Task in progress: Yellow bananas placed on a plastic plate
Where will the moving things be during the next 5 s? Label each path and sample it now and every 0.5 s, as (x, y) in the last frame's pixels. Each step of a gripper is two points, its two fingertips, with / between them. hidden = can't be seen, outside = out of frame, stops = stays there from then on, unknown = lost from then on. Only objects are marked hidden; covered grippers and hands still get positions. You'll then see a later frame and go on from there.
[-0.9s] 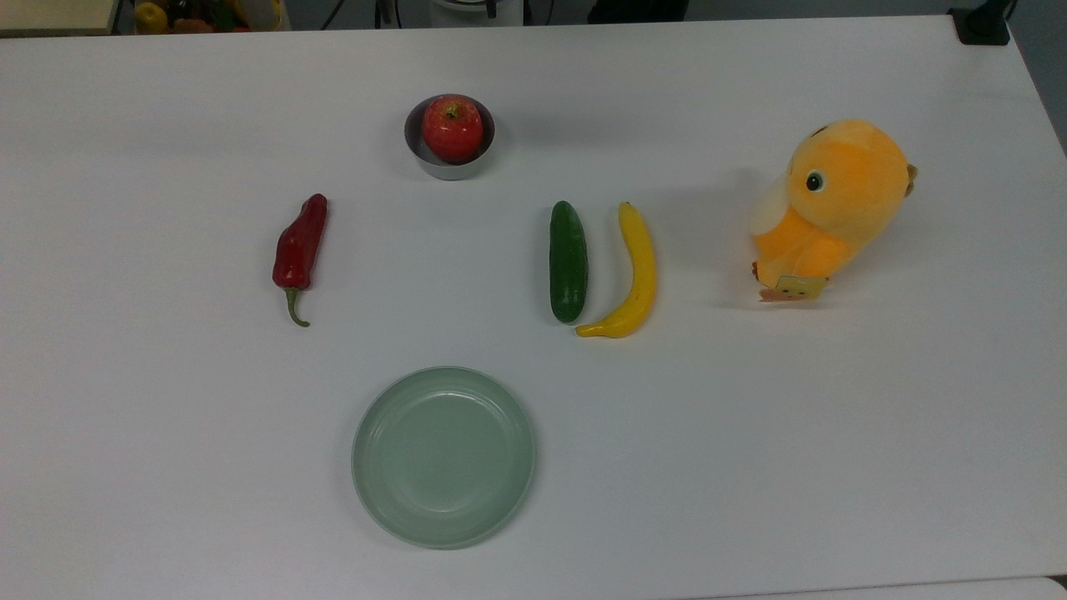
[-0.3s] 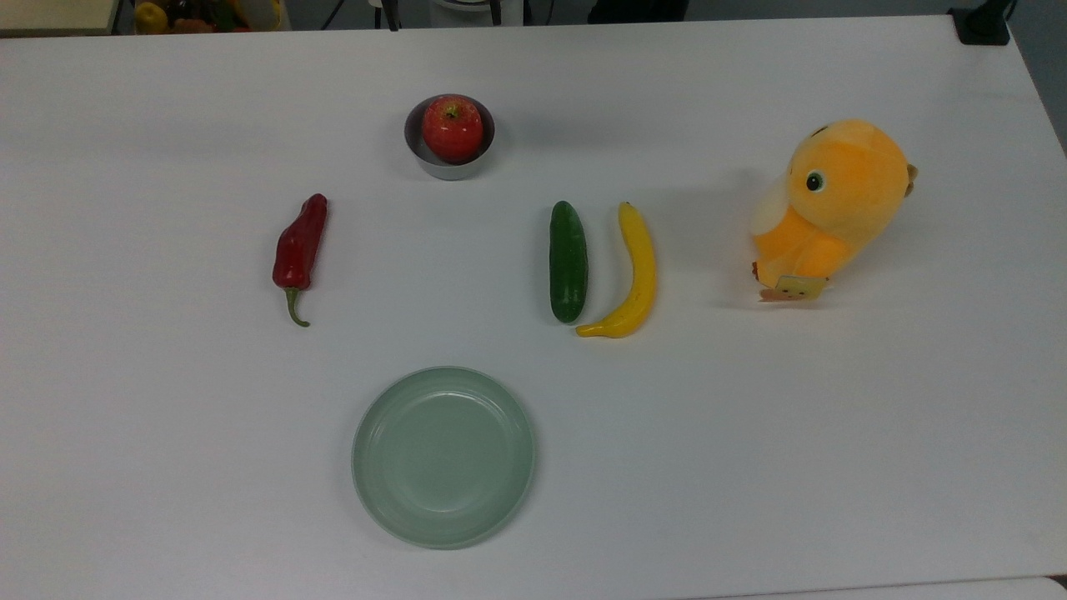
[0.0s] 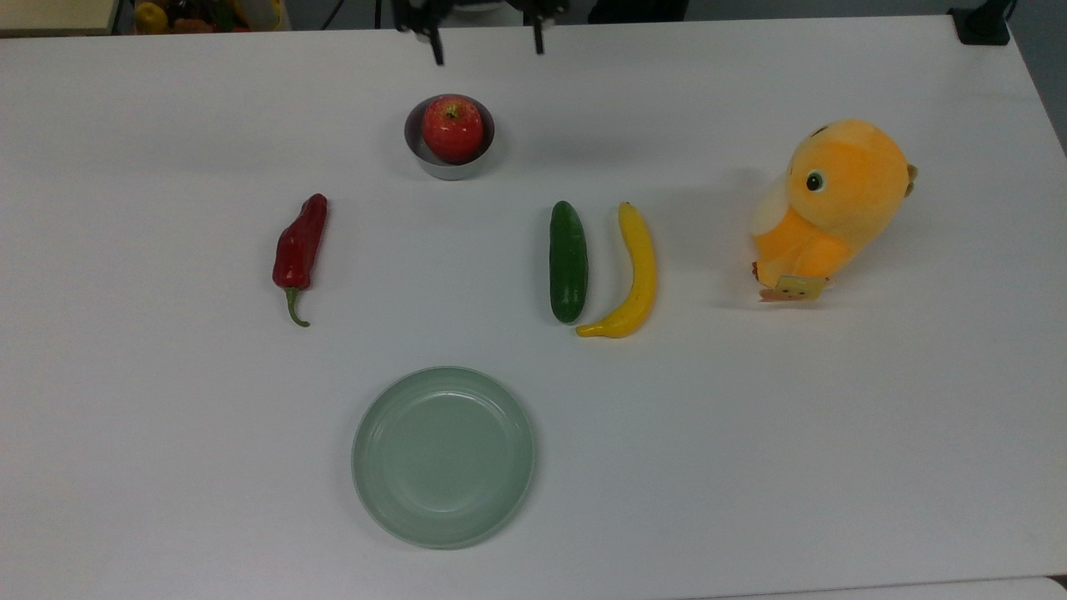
yellow banana: (637, 283) (637, 283) (637, 283) (637, 283) (637, 283) (638, 285) (622, 287) (531, 305) (451, 350) (438, 418) (444, 458)
gripper: (446, 61)/(537, 51) (548, 153)/(631, 140) (606, 240)/(680, 235) (608, 266)/(679, 260) (620, 268)/(679, 262) (638, 270)/(659, 268) (621, 275)/(644, 274) (532, 291)/(559, 290) (445, 327)/(472, 323) (421, 406)/(447, 400) (439, 436)/(464, 430)

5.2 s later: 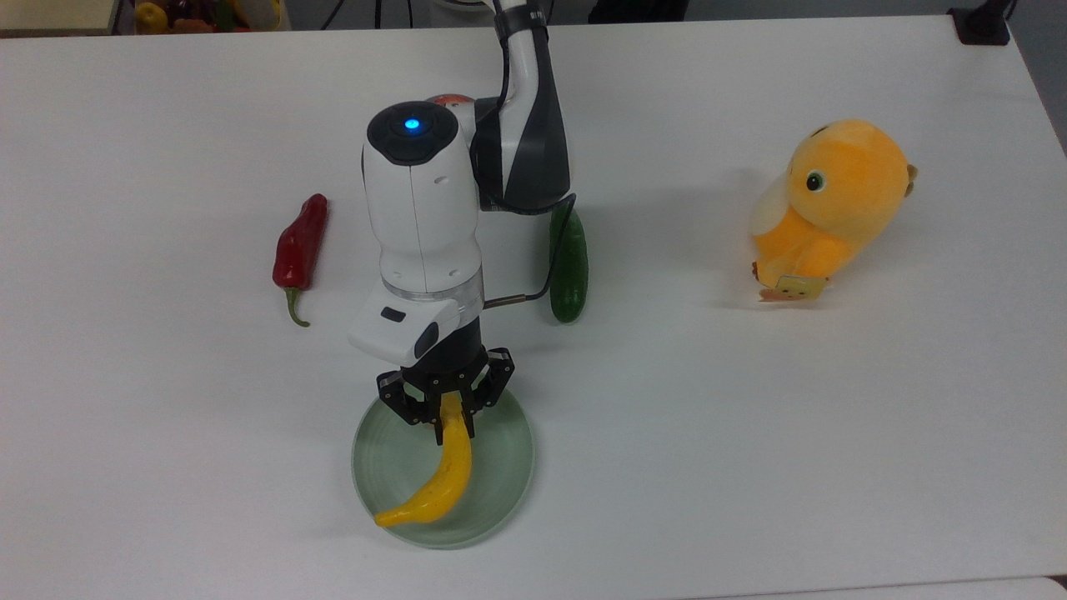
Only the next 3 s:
gripper: (442, 442)/(467, 436) (444, 448)/(487, 438) (423, 448)/(502, 430) (412, 431)/(496, 415) (373, 182)/(469, 177) (390, 13)/(485, 11) outside

